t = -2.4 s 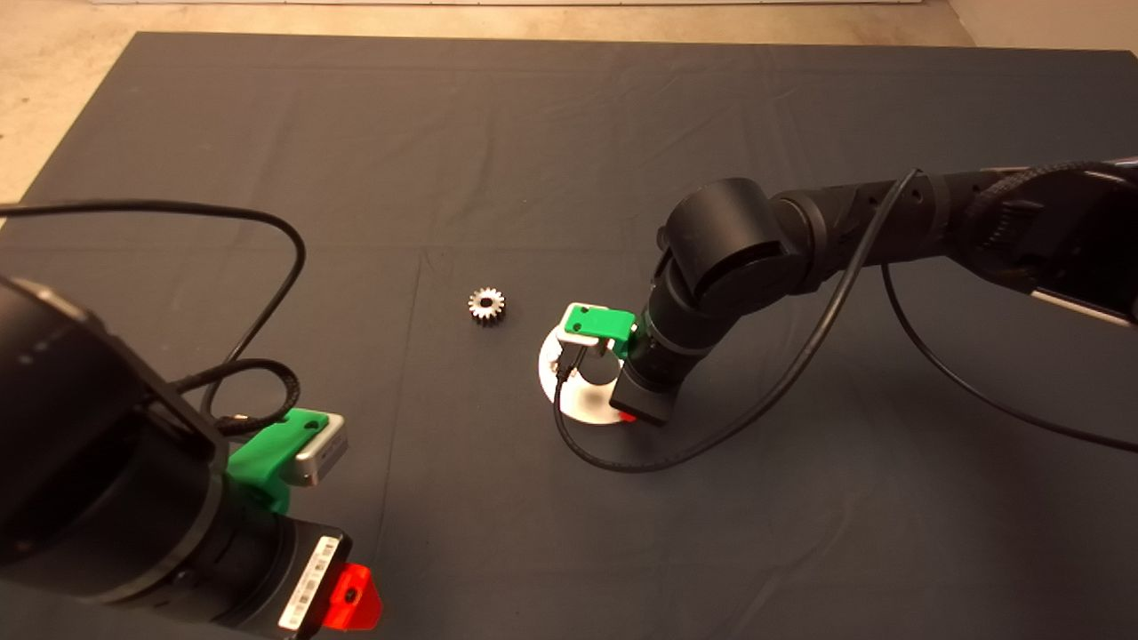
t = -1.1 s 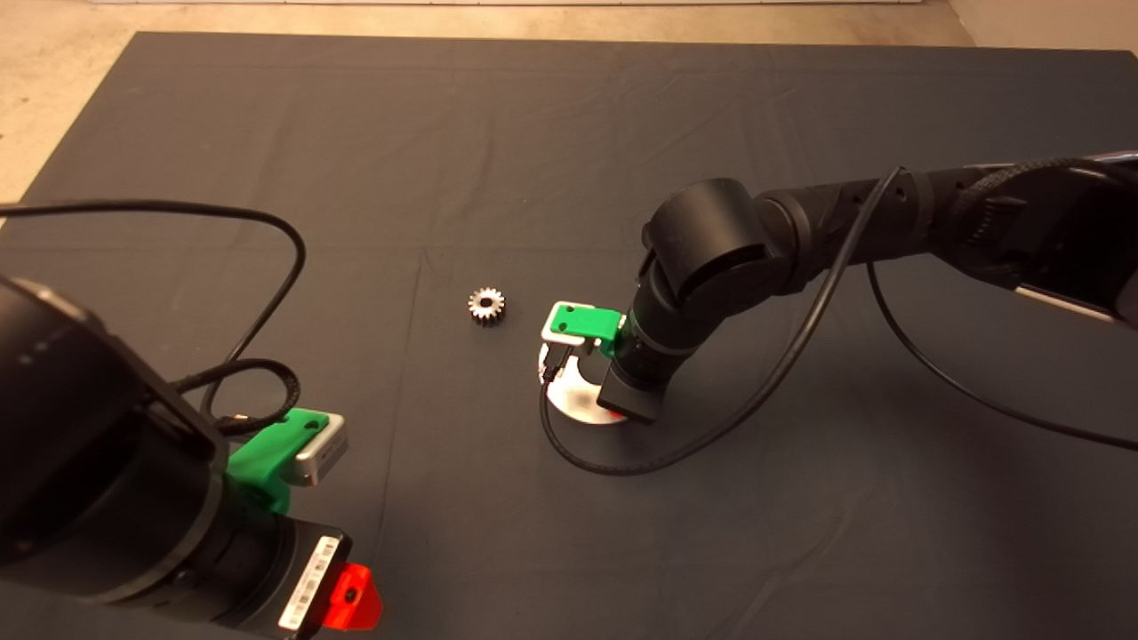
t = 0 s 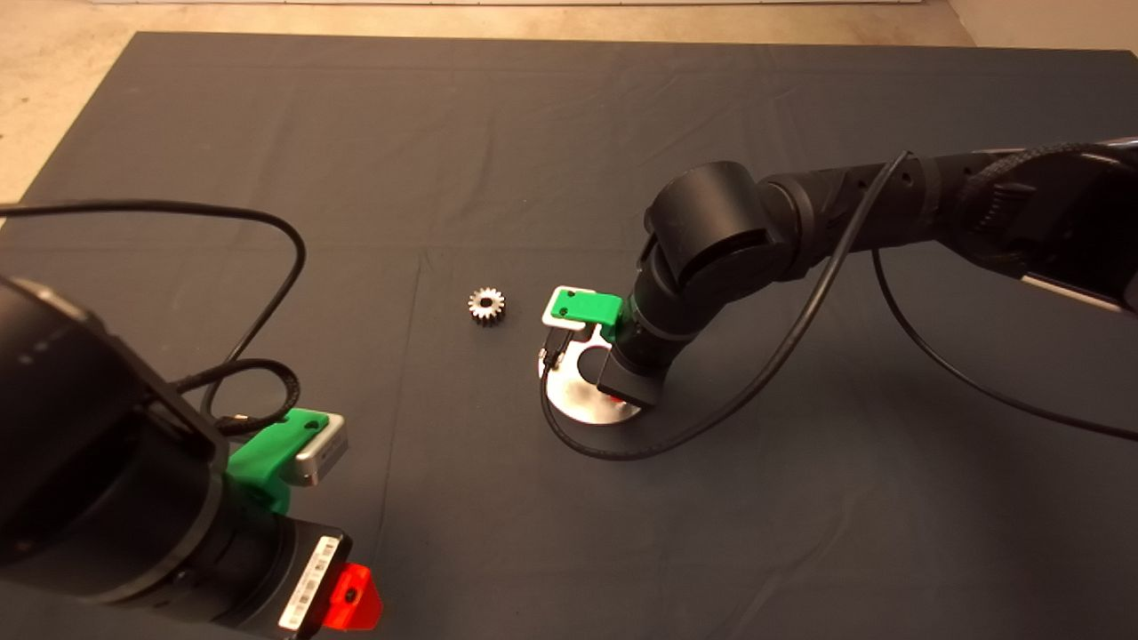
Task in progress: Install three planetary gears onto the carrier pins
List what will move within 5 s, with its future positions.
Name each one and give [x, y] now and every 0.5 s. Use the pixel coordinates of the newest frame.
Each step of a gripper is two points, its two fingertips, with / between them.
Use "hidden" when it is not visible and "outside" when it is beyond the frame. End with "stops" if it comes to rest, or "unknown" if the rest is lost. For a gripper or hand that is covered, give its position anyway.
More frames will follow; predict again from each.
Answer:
robot's right gripper: [614, 389]/[624, 361] [617, 396]/[627, 368] [621, 404]/[630, 376] [626, 407]/[635, 379] [628, 408]/[637, 379] [627, 410]/[636, 381] [622, 406]/[631, 378] [619, 402]/[629, 371] [615, 403]/[627, 366] [625, 351]/[647, 307] [642, 326]/[689, 292]

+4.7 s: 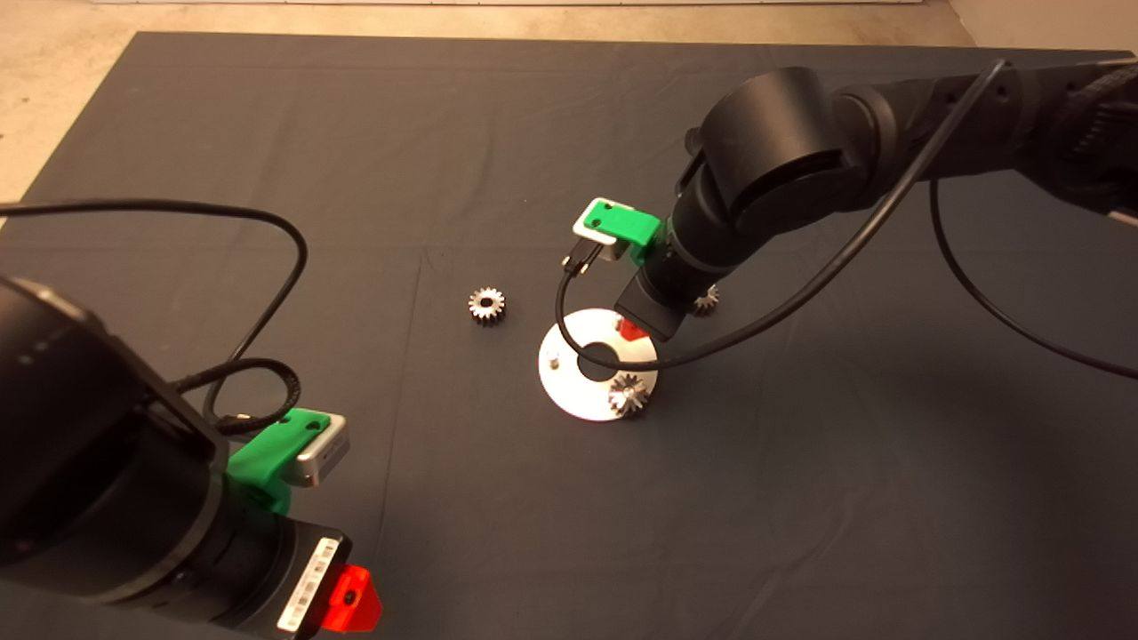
robot's right gripper: [628, 330]/[660, 286] [685, 317]/[743, 292] [694, 360]/[761, 340] [692, 355]/[768, 337] [695, 352]/[771, 335] [699, 324]/[776, 314] [684, 300]/[759, 293] [683, 301]/[758, 295] [681, 314]/[753, 307] [678, 316]/[750, 307] [678, 323]/[747, 312]

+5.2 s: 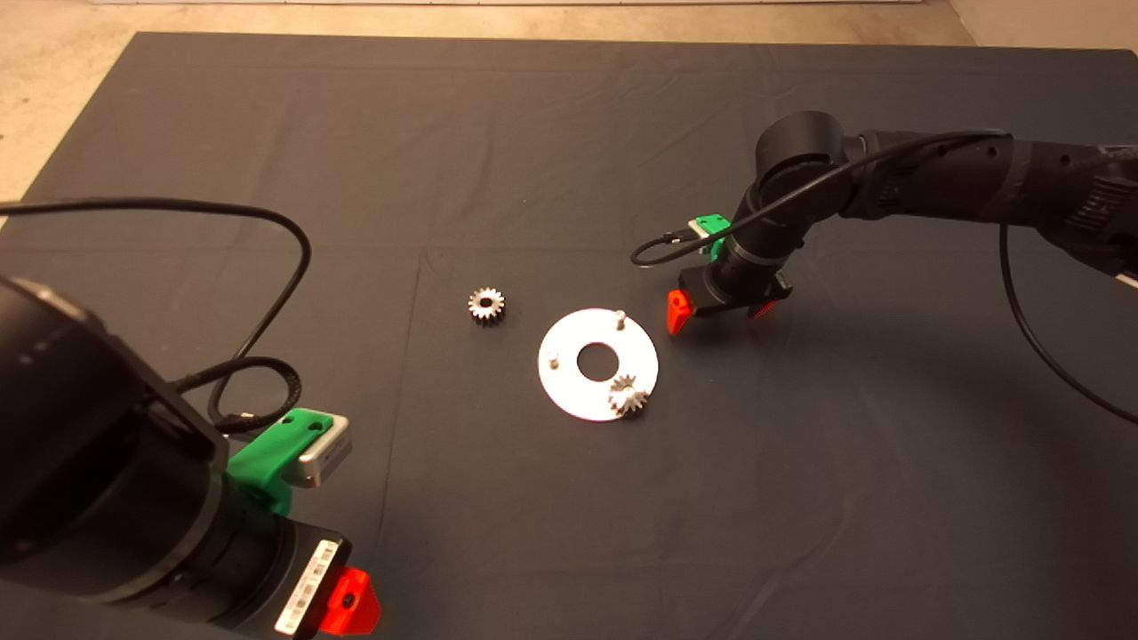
robot's right gripper: [678, 328]/[747, 315] [679, 327]/[747, 311] [687, 315]/[752, 297] [666, 295]/[731, 275] [672, 293]/[732, 275] [675, 293]/[730, 276] [678, 292]/[728, 278] [677, 304]/[726, 291] [680, 305]/[723, 294] stops

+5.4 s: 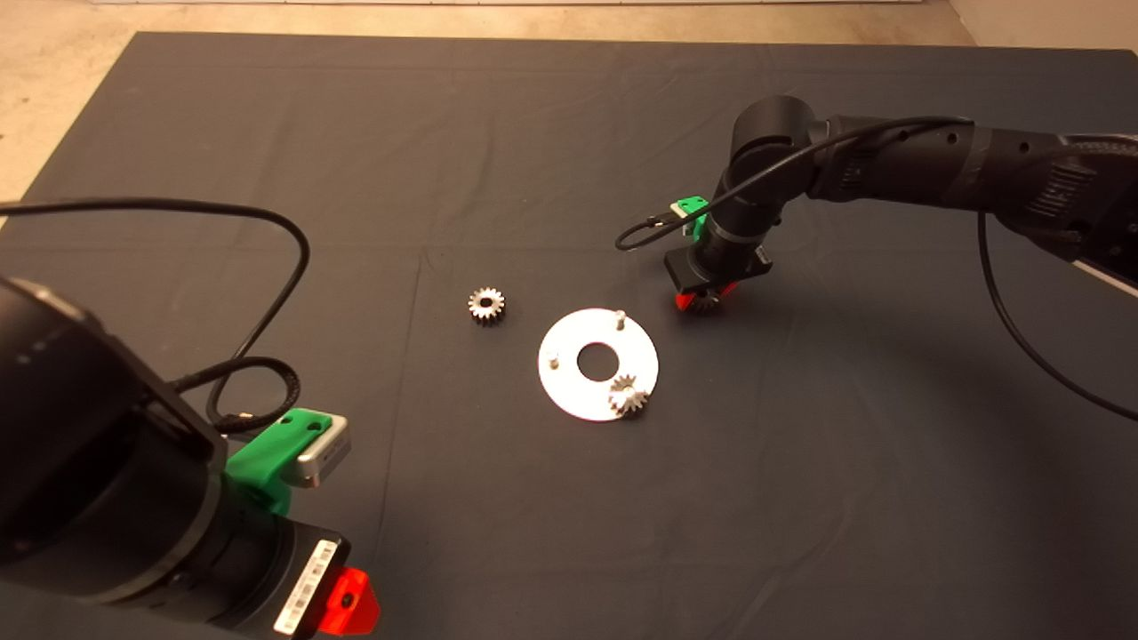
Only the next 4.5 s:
small silver gear: [704, 299] [705, 299] [704, 301] [690, 305] [660, 303] [646, 292] [639, 298] [636, 302] stops
robot's right gripper: [686, 304]/[713, 297] [686, 304]/[713, 298] [684, 307]/[710, 301] [673, 307]/[699, 303] [641, 305]/[667, 300] [628, 296]/[655, 290] [621, 301]/[648, 295] [616, 308]/[643, 300] stops

